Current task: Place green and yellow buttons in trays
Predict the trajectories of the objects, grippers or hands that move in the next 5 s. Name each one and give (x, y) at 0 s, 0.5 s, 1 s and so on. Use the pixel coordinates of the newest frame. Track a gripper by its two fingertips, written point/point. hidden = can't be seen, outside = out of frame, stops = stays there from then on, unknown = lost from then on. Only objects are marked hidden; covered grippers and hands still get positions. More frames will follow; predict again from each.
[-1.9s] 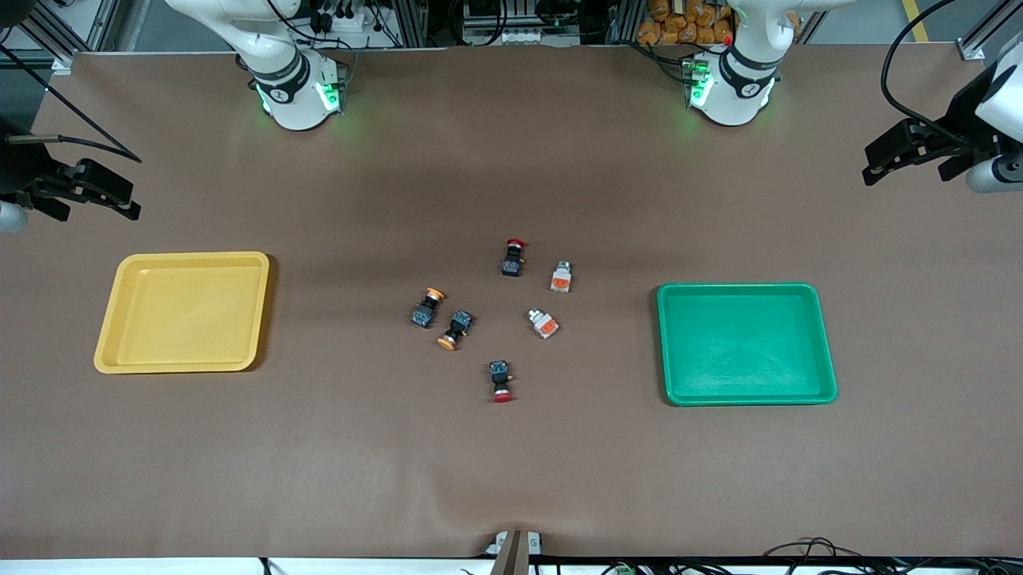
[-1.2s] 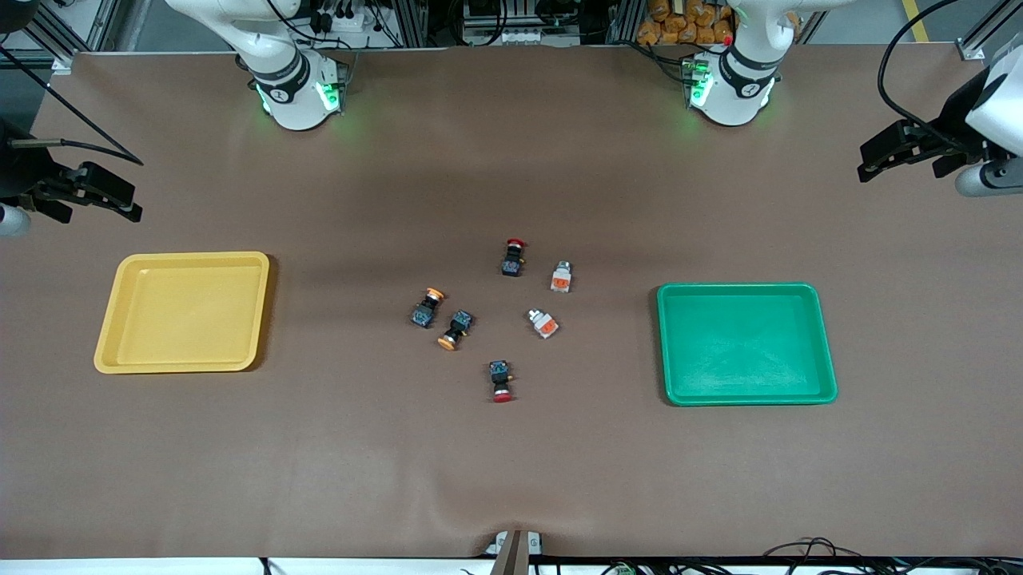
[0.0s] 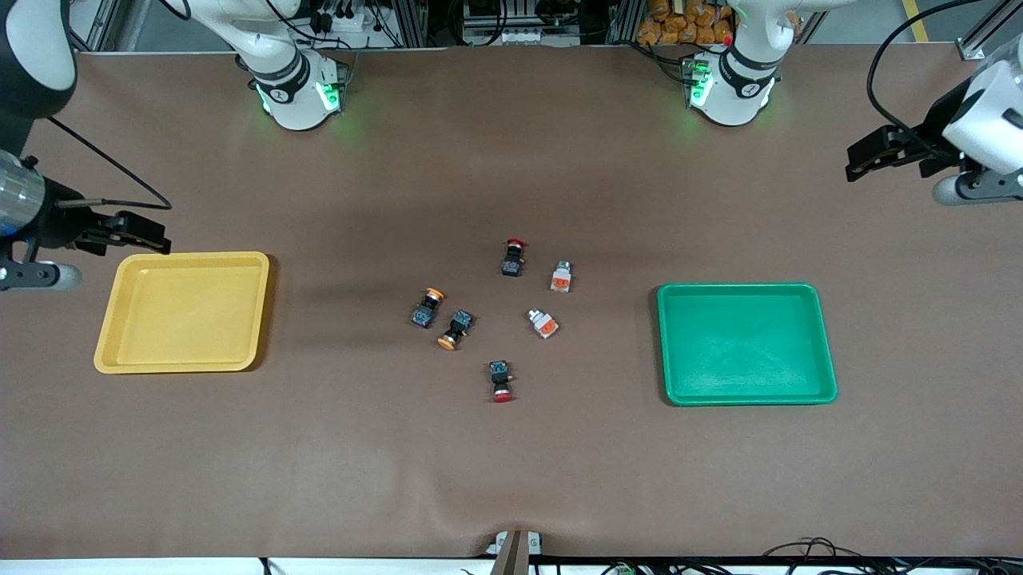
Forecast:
robot's left gripper: (849, 178)/(916, 174) (812, 199)/(876, 197) (710, 234)/(766, 238) (623, 252)/(672, 247) (585, 261)/(632, 257) (567, 262)/(612, 261) (557, 269)/(600, 270) (548, 271)/(590, 273) (543, 268)/(584, 270) stops
robot's right gripper: (110, 250)/(169, 249) (146, 266)/(202, 262) (164, 278)/(221, 271) (213, 304)/(266, 299) (297, 313)/(346, 321) (336, 315)/(380, 329) (378, 310)/(418, 324) (403, 304)/(441, 319) (417, 305)/(453, 321) (415, 307)/(447, 321) (419, 309)/(435, 316)

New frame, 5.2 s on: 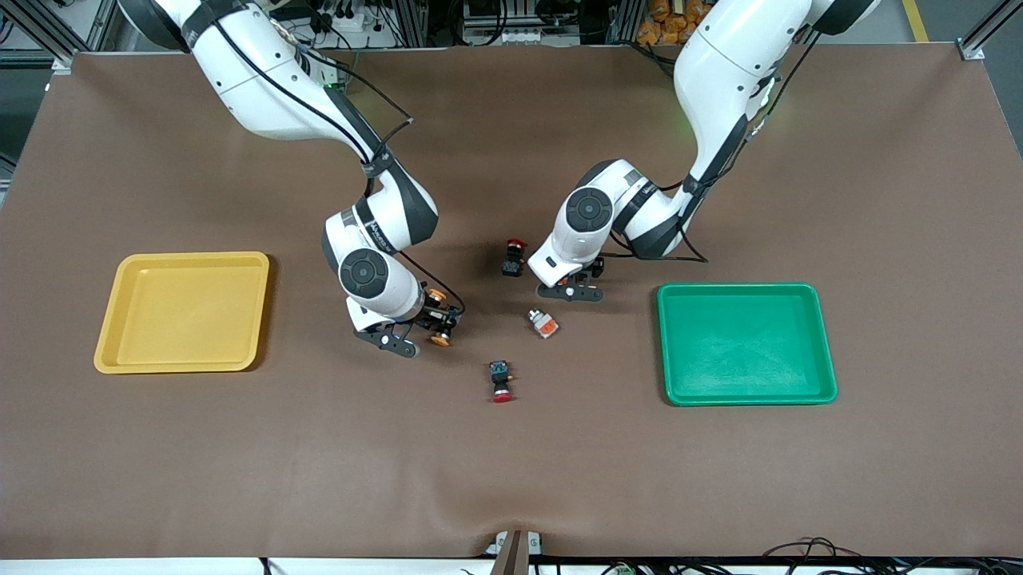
yellow-capped black button: (430, 307) (365, 305) (301, 302) (236, 300) (193, 294) (159, 290) (163, 293) (166, 293) hidden (166, 292) (166, 292)
white and orange button: hidden hidden hidden hidden hidden (708, 325) (745, 327) (755, 334) (764, 341) (771, 344) (772, 343)
robot's left gripper: (545, 274)/(579, 277) (557, 281)/(574, 282) (572, 281)/(590, 282) (612, 290)/(632, 290) (653, 309)/(673, 309) (700, 323)/(721, 323) (736, 326)/(759, 326) (742, 331)/(763, 330) (745, 340)/(764, 338) (759, 345)/(797, 341) (711, 342)/(756, 335)
robot's right gripper: (419, 311)/(435, 317) (409, 311)/(426, 318) (325, 309)/(343, 314) (228, 306)/(246, 306) (170, 297)/(186, 293) (159, 297)/(173, 293) (148, 305)/(180, 295) (149, 304)/(184, 296) (202, 301)/(237, 299) (285, 297)/(325, 304) (355, 306)/(396, 317)

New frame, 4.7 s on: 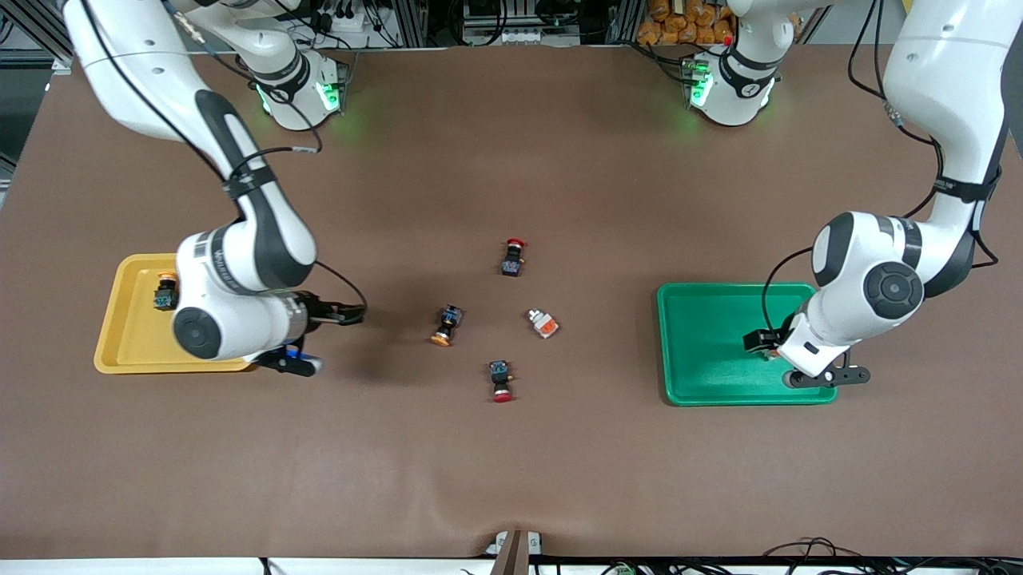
yellow-capped black button: (448, 326) (448, 326) (446, 326) (444, 326) (420, 324) (365, 319) (306, 314) (229, 309) (199, 305) (211, 305) (212, 306)
white and orange button: (543, 323) (543, 323) (543, 323) (543, 323) (543, 323) (543, 325) (550, 327) (596, 335) (632, 344) (664, 355) (705, 358)
robot's left gripper: (754, 350)/(799, 346) (651, 328)/(695, 316) (556, 308)/(594, 289) (537, 315)/(572, 295) (533, 323)/(563, 302) (535, 325)/(553, 312) (544, 334)/(558, 324) (596, 339)/(613, 330) (631, 346)/(649, 338) (660, 355)/(679, 348) (698, 362)/(718, 355)
robot's right gripper: (318, 300)/(359, 308) (380, 308)/(421, 319) (411, 316)/(449, 328) (435, 314)/(471, 327) (433, 324)/(446, 328) (374, 323)/(387, 328) (310, 317)/(324, 319) (230, 313)/(243, 313) (198, 310)/(211, 309) (198, 309)/(219, 305) (180, 328)/(217, 320)

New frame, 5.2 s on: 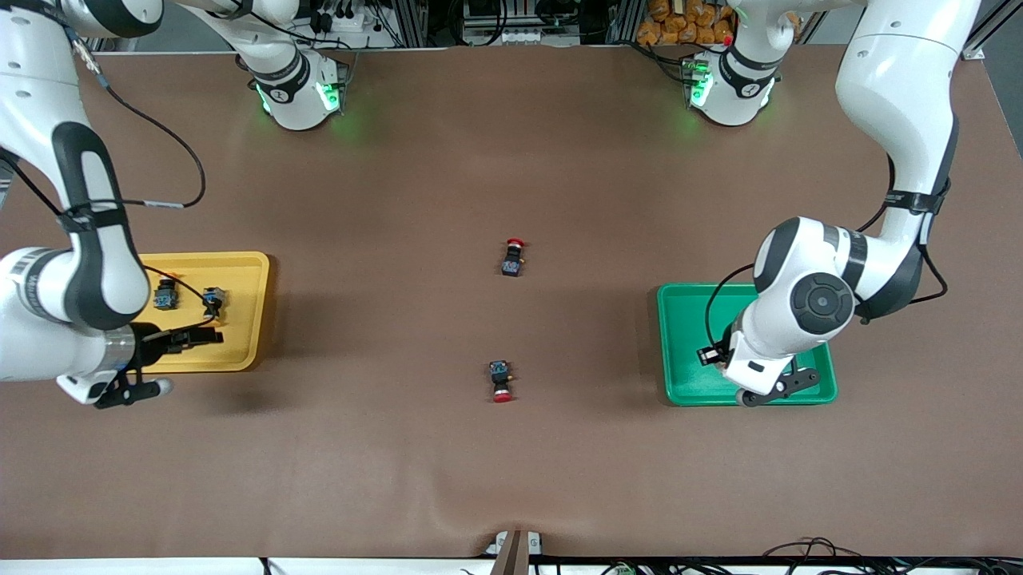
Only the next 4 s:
white and orange button: (719, 359) (740, 358) (724, 343) stops
robot's left gripper: (710, 360)/(729, 353) (731, 356)/(749, 350) (713, 341)/(731, 336) (726, 353)/(767, 341) (802, 339)/(860, 327) (847, 290)/(916, 281) (883, 260)/(954, 255) (872, 207)/(944, 205) (873, 182)/(944, 179)
robot's right gripper: (181, 346)/(220, 336) (140, 376)/(187, 360) (94, 365)/(149, 347) (88, 272)/(151, 267) (84, 229)/(145, 236) (97, 213)/(157, 217) (94, 216)/(155, 217) (76, 220)/(140, 215) (61, 222)/(128, 214)

